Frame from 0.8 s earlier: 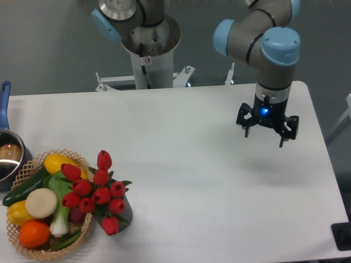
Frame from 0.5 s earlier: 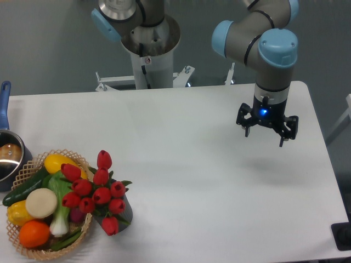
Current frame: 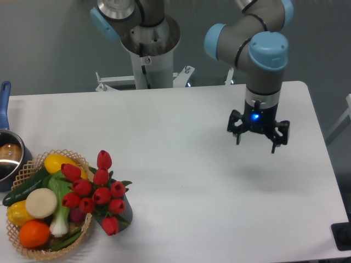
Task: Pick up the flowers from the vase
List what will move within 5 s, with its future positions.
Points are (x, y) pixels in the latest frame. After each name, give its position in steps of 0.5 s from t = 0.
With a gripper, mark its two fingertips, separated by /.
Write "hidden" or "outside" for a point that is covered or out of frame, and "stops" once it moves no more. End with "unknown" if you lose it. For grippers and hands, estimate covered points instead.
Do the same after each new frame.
red tulip bouquet: (97, 193) (97, 193) (97, 193) (97, 193) (96, 193) (95, 194) (96, 194) (100, 191) (117, 183) (137, 176) (176, 164)
gripper: (269, 149)/(238, 140) (246, 167)/(213, 159) (213, 181)/(180, 166) (177, 191)/(147, 169) (141, 200)/(115, 173) (118, 201)/(96, 176) (105, 188)/(105, 188) (107, 182)/(107, 182) (119, 182)/(119, 182) (133, 171)/(133, 171) (165, 163)/(165, 163)

